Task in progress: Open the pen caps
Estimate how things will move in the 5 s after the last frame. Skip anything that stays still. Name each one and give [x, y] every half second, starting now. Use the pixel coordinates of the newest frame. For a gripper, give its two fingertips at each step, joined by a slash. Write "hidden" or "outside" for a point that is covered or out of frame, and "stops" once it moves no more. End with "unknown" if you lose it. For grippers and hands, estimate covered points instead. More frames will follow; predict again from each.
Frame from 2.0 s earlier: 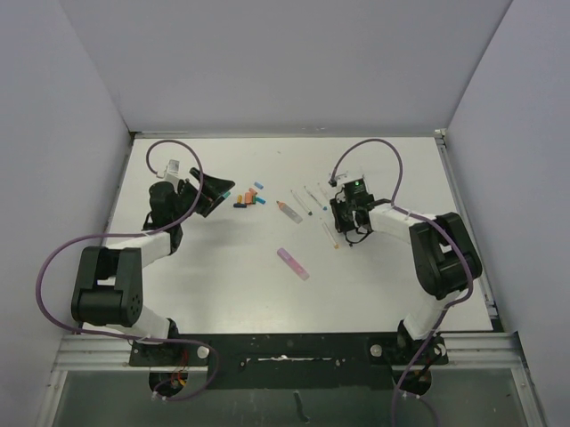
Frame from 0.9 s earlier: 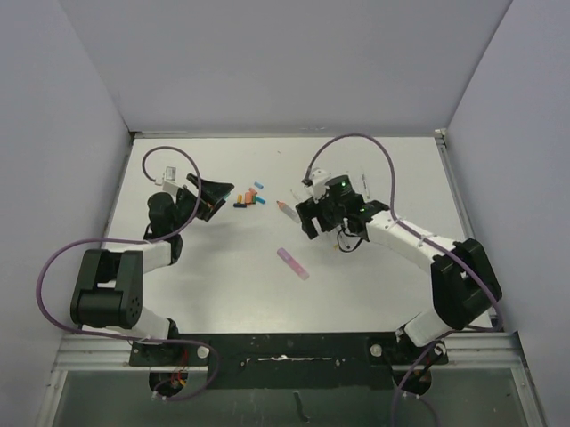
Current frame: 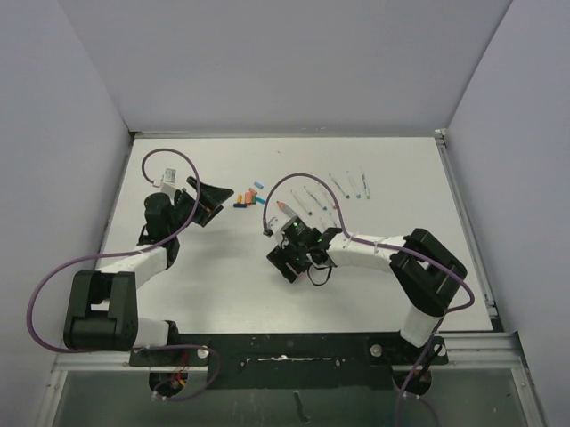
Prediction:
pink highlighter body: [296, 267] [296, 267] hidden [281, 226] [279, 224] [279, 221] hidden hidden hidden hidden hidden
purple highlighter cap: hidden hidden hidden [270, 216] [268, 214] [267, 212] hidden hidden hidden [233, 186] [235, 212]
robot's left gripper: [222, 205]/[232, 190] [222, 207]/[232, 192] [243, 217]/[257, 204] [256, 217]/[271, 203] [265, 212]/[275, 202] [271, 206]/[275, 202] [273, 204]/[275, 202] [274, 204]/[276, 202] [268, 198]/[270, 196] [234, 179]/[236, 177] [235, 212]/[238, 209]
robot's right gripper: [285, 275]/[299, 258] [288, 268]/[294, 261] [288, 255]/[293, 250] [278, 229]/[283, 224] [272, 224]/[277, 220] [270, 221]/[275, 216] [268, 221]/[277, 213] [269, 222]/[274, 217] [267, 218]/[272, 213] [302, 223]/[308, 218] [344, 197]/[352, 196]

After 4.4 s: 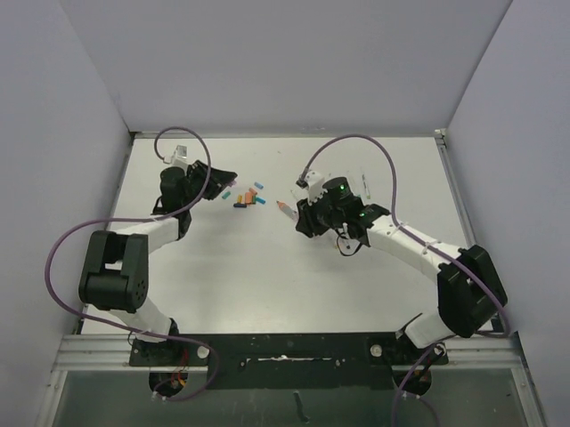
purple highlighter cap: [232, 182] [234, 208] [235, 222] [237, 218] [242, 210] stops
robot's left gripper: [233, 176]/[234, 174] [235, 210]/[237, 207] [236, 220]/[238, 218] [233, 221]/[236, 218] [232, 222]/[236, 216] [228, 210]/[233, 203] [225, 201]/[231, 193] [224, 201]/[232, 191] [215, 188]/[228, 172] [205, 193]/[222, 181] [195, 228]/[214, 218]
robot's right gripper: [298, 227]/[304, 223] [341, 198]/[349, 196] [350, 206]/[358, 205] [349, 217]/[356, 216] [348, 222]/[356, 221] [348, 221]/[355, 220] [348, 221]/[355, 220] [345, 221]/[356, 220] [340, 203]/[366, 201] [357, 190]/[389, 192] [374, 216]/[407, 222]

